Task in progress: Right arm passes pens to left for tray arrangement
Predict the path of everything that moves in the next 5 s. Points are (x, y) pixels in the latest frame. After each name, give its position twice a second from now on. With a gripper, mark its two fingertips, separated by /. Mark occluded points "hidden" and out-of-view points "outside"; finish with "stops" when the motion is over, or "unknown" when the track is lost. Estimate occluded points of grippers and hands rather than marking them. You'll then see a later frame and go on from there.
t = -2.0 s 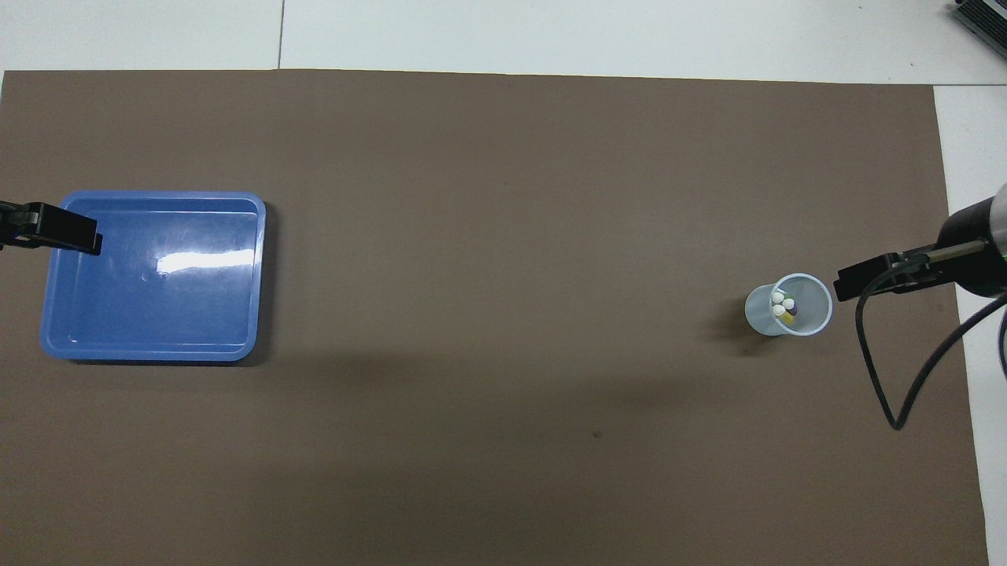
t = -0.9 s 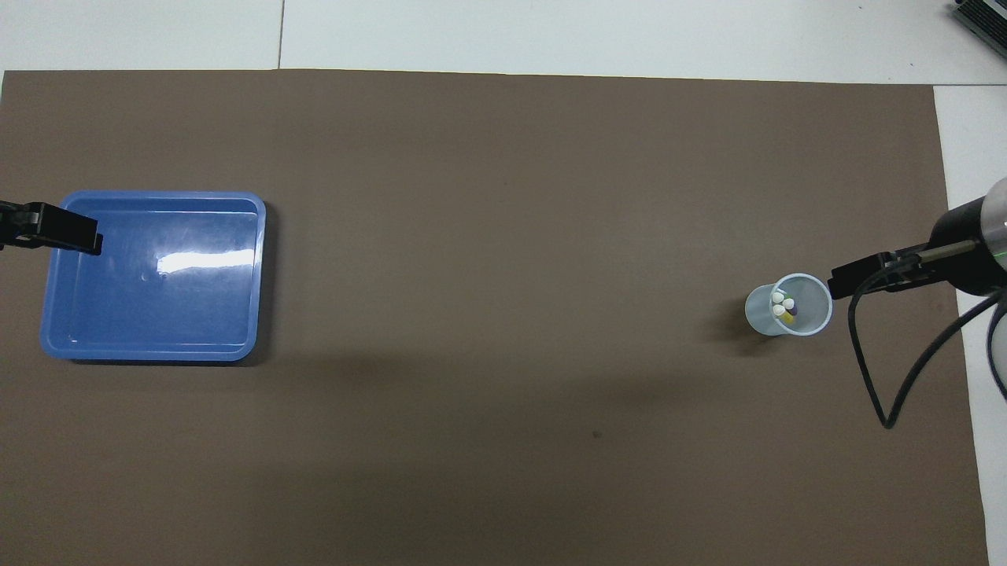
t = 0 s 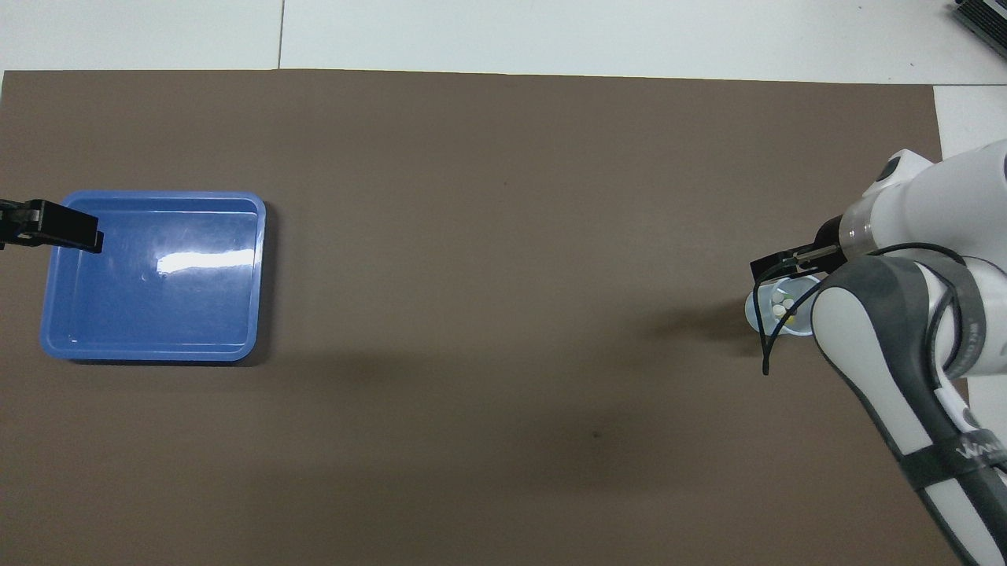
yellow pen: (784, 316) (784, 316) hidden hidden hidden hidden (784, 316) (784, 315) (793, 307) (823, 302) (832, 295)
robot's left gripper: (91, 241)/outside (117, 241)/(28, 240) (164, 252)/(84, 256) (211, 275)/(137, 279) (238, 281)/(169, 290) (274, 283)/(210, 301) (269, 280)/(206, 300) (264, 278)/(201, 299) (265, 276)/(203, 299) (275, 272)/(218, 299) (287, 260)/(244, 297)
robot's right gripper: (822, 262)/(759, 274) (816, 280)/(766, 290) (786, 284)/(744, 292) (778, 289)/(758, 293) (777, 297)/(758, 300) (790, 308)/(752, 317) (790, 314)/(772, 319) (790, 313)/(779, 316) (804, 311)/(793, 315) (849, 308)/(837, 313) (826, 298)/(813, 303)

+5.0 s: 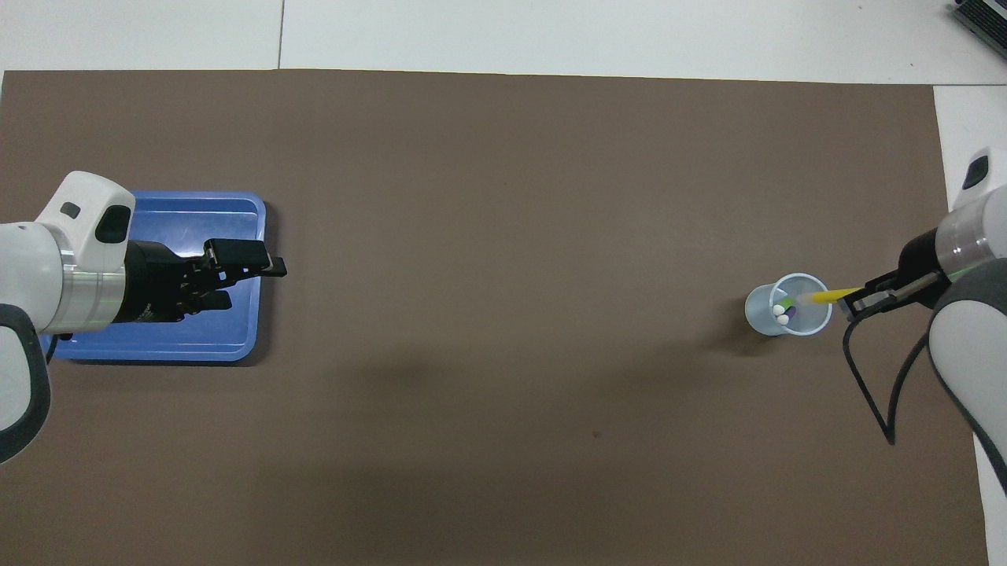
yellow pen: (832, 296) (766, 282) (599, 262) (526, 267) (479, 269) stops
robot's left gripper: (287, 260)/(244, 297) (310, 255)/(280, 299) (355, 251)/(335, 296) (397, 247)/(385, 297) (458, 268)/(446, 317) (465, 272)/(456, 318) (461, 261)/(458, 309) (461, 256)/(461, 295) (463, 248)/(464, 286) (475, 256)/(476, 276) (475, 256)/(475, 271)
robot's right gripper: (826, 298)/(814, 303) (714, 282)/(702, 282) (600, 277)/(588, 271) (527, 285)/(517, 277) (476, 290)/(466, 281) (481, 294)/(471, 284) (481, 295)/(471, 286) stops

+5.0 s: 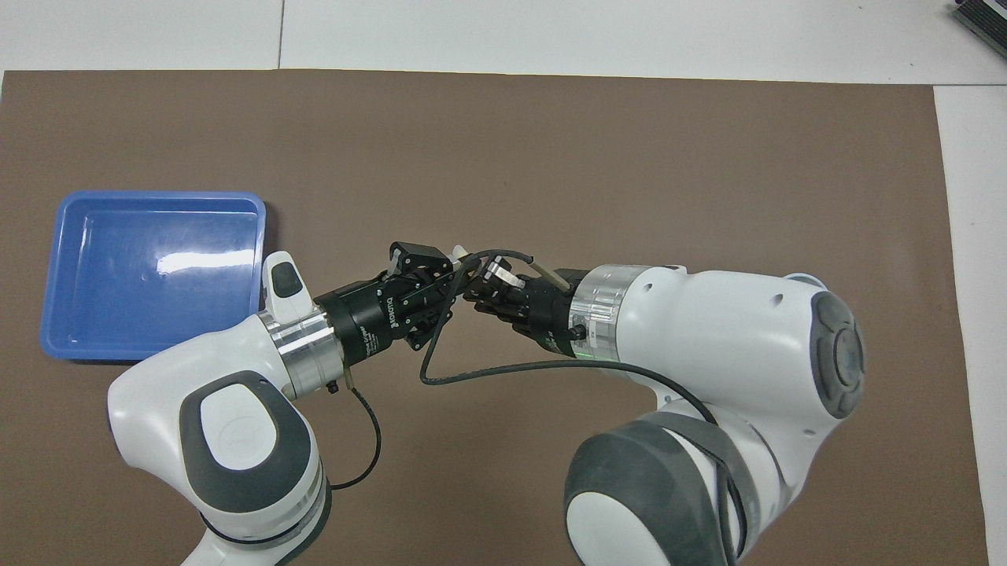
yellow pen: (478, 275) (480, 277) (481, 282) (472, 290) (436, 304) (362, 312) (322, 312) (228, 306) (192, 302) (191, 292) (196, 277)
robot's left gripper: (475, 256)/(475, 271) (482, 259)/(481, 271) (484, 267)/(483, 278) (474, 274)/(471, 283) (430, 293)/(423, 300) (365, 302)/(357, 306) (294, 304)/(283, 306) (219, 300)/(208, 300) (187, 295)/(176, 294) (199, 284)/(188, 283) (208, 269)/(197, 267)
robot's right gripper: (479, 302)/(469, 293) (477, 309)/(471, 303) (498, 317)/(462, 286) (571, 330)/(510, 303) (702, 314)/(635, 318) (805, 305)/(743, 330) (787, 300)/(736, 324) (800, 294)/(752, 318) (799, 296)/(759, 314) (790, 301)/(767, 312) (790, 300)/(767, 311)

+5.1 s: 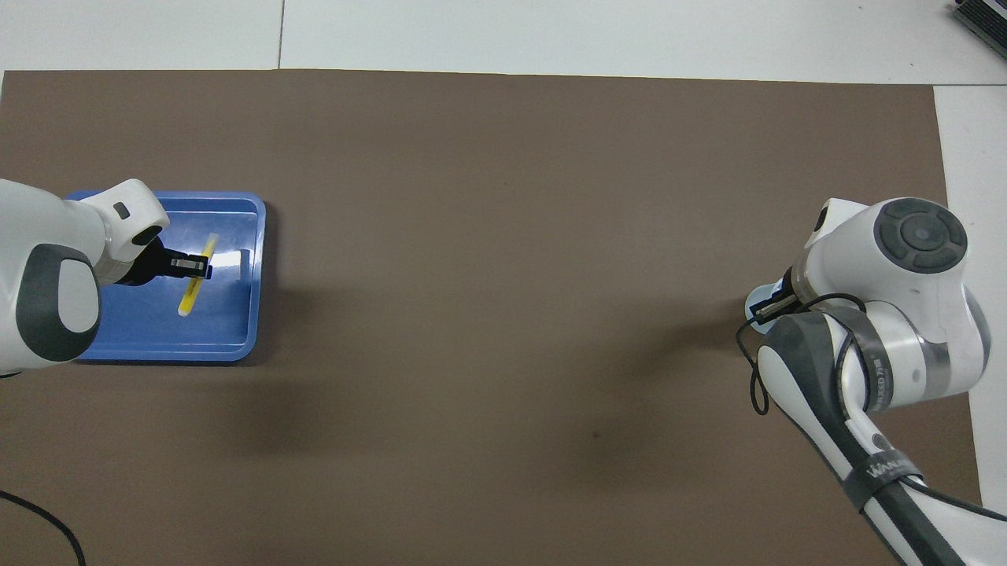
green pen: hidden hidden hidden hidden (809, 310) (816, 299) (767, 290) (659, 287) (558, 269) (512, 245) (474, 226)
robot's left gripper: (209, 269)/(199, 268) (218, 273)/(207, 272) (220, 269)/(210, 268) (219, 271)/(209, 270) (228, 275)/(193, 270) (231, 270)/(179, 263) (231, 239)/(178, 239) (263, 208)/(220, 229) (290, 182)/(263, 222) (300, 157)/(296, 214) (341, 158)/(353, 221)
robot's right gripper: (790, 300)/(767, 310) (789, 299)/(770, 307) (794, 294)/(781, 300) (818, 291)/(807, 297) (834, 298)/(823, 304) (843, 283)/(832, 291) (787, 277)/(776, 284) (688, 284)/(676, 283) (589, 271)/(579, 263) (537, 256)/(528, 245) (499, 244)/(492, 232)

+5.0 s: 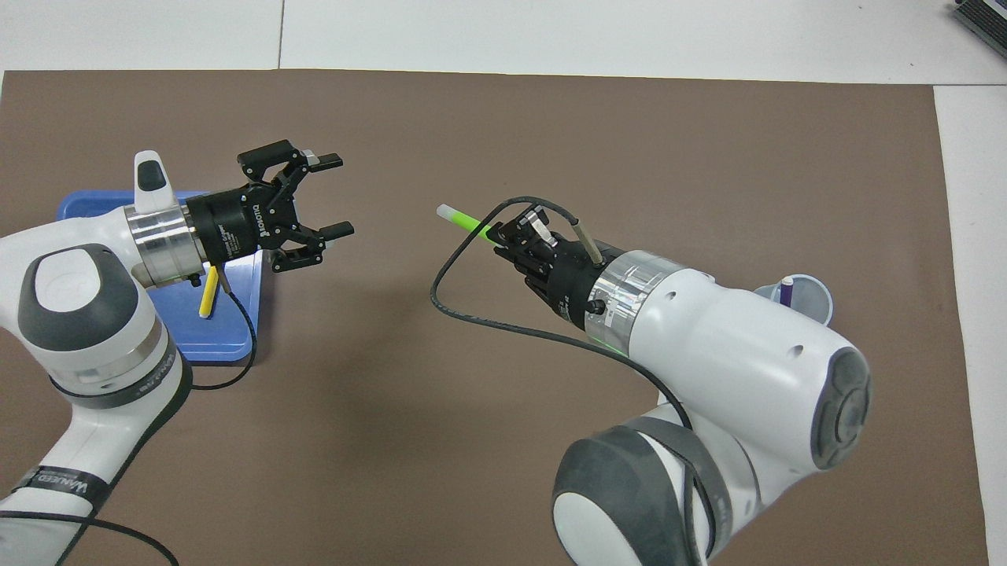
green pen: (474, 226) (462, 226) (449, 225) (448, 226) (448, 226) (450, 223) (450, 223) (439, 237) (385, 279) (336, 301) (221, 311)
robot's left gripper: (341, 158)/(352, 221) (388, 159)/(404, 223) (424, 170)/(436, 229) (444, 189)/(450, 220) (444, 189)/(450, 220) (448, 200)/(450, 212) (449, 200)/(450, 212) (454, 223)/(452, 233) (391, 262)/(385, 269) (313, 292)/(303, 295) (229, 301)/(219, 301)
robot's right gripper: (499, 244)/(493, 232) (474, 247)/(468, 236) (472, 247)/(466, 236) (472, 247)/(467, 236) (473, 246)/(467, 235) (474, 244)/(468, 233) (478, 250)/(467, 227) (509, 283)/(474, 230) (654, 281)/(598, 268) (743, 288)/(684, 312) (804, 266)/(753, 301)

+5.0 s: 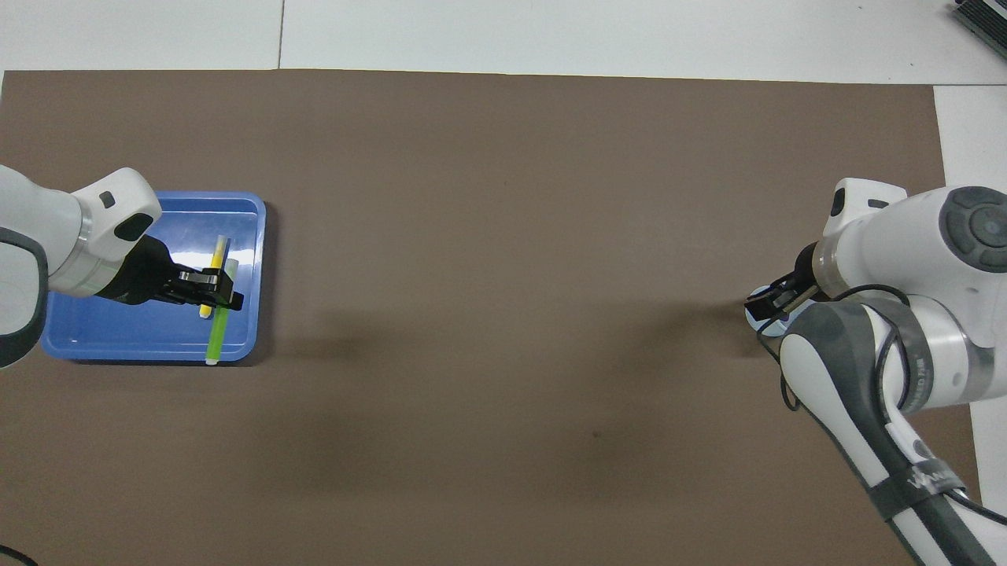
green pen: (222, 311) (161, 316) (130, 307) (124, 298) (131, 289) (135, 286) (147, 284) stops
purple pen: hidden hidden hidden hidden hidden (786, 301) (790, 295) (766, 285) (707, 285) (632, 276) (567, 267)
robot's left gripper: (230, 301)/(220, 301) (169, 304)/(159, 304) (142, 297)/(132, 296) (139, 285)/(130, 284) (132, 278)/(123, 277) (146, 278)/(136, 277) (155, 274)/(146, 273) (165, 270)/(142, 269) (171, 269)/(137, 267) (171, 252)/(130, 252) (182, 212)/(148, 230)
robot's right gripper: (804, 266)/(753, 301) (800, 266)/(760, 296) (802, 273)/(766, 300) (800, 282)/(775, 300) (792, 289)/(784, 295) (795, 289)/(786, 295) (809, 284)/(800, 290) (800, 257)/(791, 265) (740, 256)/(729, 261) (646, 258)/(635, 258) (558, 257)/(548, 253)

